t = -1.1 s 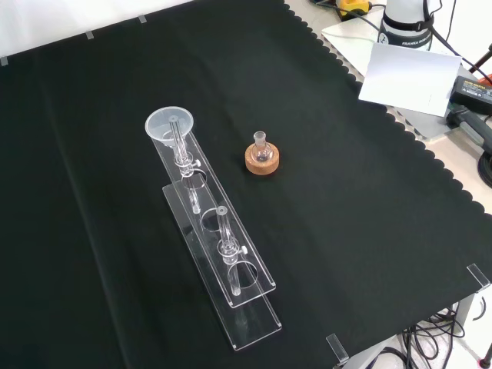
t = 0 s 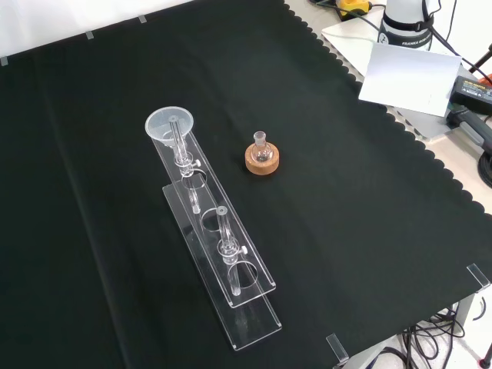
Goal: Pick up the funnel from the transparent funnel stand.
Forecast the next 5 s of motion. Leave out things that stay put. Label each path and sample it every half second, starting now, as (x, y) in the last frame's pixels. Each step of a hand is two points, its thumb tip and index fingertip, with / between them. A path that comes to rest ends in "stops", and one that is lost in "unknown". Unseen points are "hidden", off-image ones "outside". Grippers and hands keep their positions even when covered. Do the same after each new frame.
white five-fingered robot hand: outside outside outside (208, 42)/(143, 30) (212, 76)/(142, 72) (216, 109)/(141, 115) (215, 115)/(139, 122) (214, 122)/(137, 130) (213, 128)/(137, 138) (212, 134)/(138, 143) (209, 134)/(140, 143)

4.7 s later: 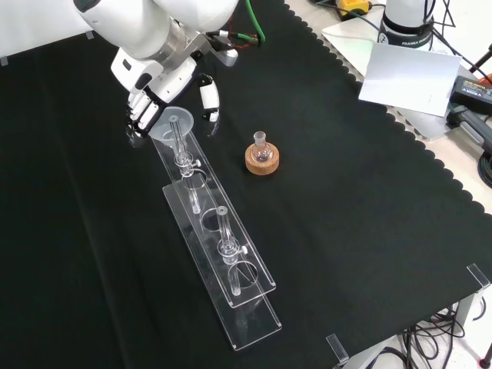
translucent plastic funnel: (172, 131) (176, 129) (180, 127) (178, 127) (179, 127) (180, 128) (180, 128) (182, 127) (186, 125) (189, 121) (191, 106)
transparent acrylic funnel stand: (215, 229) (218, 228) (220, 228) (220, 228) (220, 228) (220, 228) (220, 228) (222, 227) (224, 226) stops
white five-fingered robot hand: (211, 135)/(138, 145) (208, 133)/(141, 142) (207, 123)/(146, 131) (201, 115)/(160, 116) (204, 112)/(162, 114) (220, 117)/(148, 123) (222, 121)/(147, 130) (219, 124)/(150, 132) (215, 127)/(154, 135) (213, 127)/(157, 130) (215, 116)/(157, 112)

